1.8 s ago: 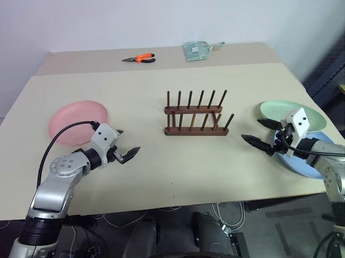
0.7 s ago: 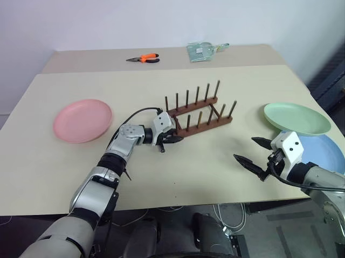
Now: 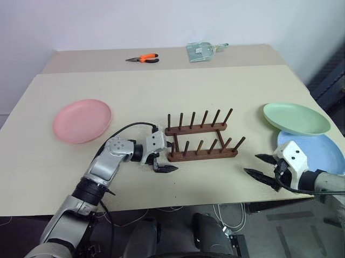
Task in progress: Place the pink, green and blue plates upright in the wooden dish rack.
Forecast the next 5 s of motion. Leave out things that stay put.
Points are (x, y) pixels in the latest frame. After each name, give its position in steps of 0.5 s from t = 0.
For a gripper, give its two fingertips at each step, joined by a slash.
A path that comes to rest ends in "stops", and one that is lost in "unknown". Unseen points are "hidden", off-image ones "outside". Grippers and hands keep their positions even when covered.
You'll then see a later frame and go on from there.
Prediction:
wooden dish rack: (203, 138) (203, 138) (194, 113) stops
pink plate: (82, 121) (82, 121) (79, 123) (79, 123) (81, 121) (115, 84) (156, 52) (191, 51) (224, 56) (224, 78) (223, 85)
left gripper: (178, 168)/(174, 145) (177, 177)/(175, 169) (176, 140)/(171, 137) (102, 111)/(81, 112) (75, 128)/(66, 128) (89, 89)/(86, 91) (120, 45)/(120, 49) (100, 27)/(104, 37) (165, 127)/(153, 111) (176, 137)/(164, 119) (183, 147)/(173, 127)
right gripper: (243, 169)/(254, 155) (226, 162)/(229, 160) (216, 132)/(218, 130) (195, 147)/(206, 130) (193, 144)/(204, 125) (181, 112)/(184, 118) (170, 84)/(168, 105) (187, 81)/(189, 87) (224, 74)/(230, 70) (223, 82)/(227, 80) (241, 102)/(247, 98)

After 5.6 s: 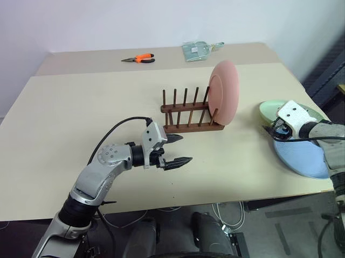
green plate: (292, 116) (261, 97) (220, 76) (197, 68) (200, 69) (206, 68) (202, 77) (198, 86) (195, 92) stops
blue plate: (306, 151) (306, 151) (306, 151) (306, 151) (306, 151) (306, 151) (306, 151) (306, 151) (302, 135) (289, 63) (251, 4)
left gripper: (192, 158)/(183, 137) (187, 156)/(177, 137) (179, 153)/(169, 135) (175, 151)/(164, 133) (176, 150)/(166, 133) (177, 151)/(166, 132) (178, 152)/(168, 133) stops
right gripper: (262, 126)/(271, 120) (243, 97)/(247, 93) (215, 62)/(218, 61) (199, 48)/(202, 48) (202, 49)/(205, 50) (212, 50)/(216, 51) (237, 77)/(247, 75) (262, 104)/(277, 100) (269, 123)/(285, 116) (273, 55)/(282, 52) (259, 0)/(264, 0)

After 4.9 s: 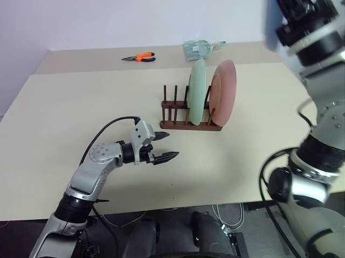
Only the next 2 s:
blue plate: (279, 6) (186, 44) (172, 68) (172, 79) (171, 89)
left gripper: (180, 153)/(170, 134) (160, 150)/(149, 134) (157, 149)/(146, 133) stops
right gripper: (275, 0)/(280, 0) (187, 16)/(191, 16) (172, 35)/(175, 35) (201, 49)/(209, 44) (236, 61)/(251, 50)

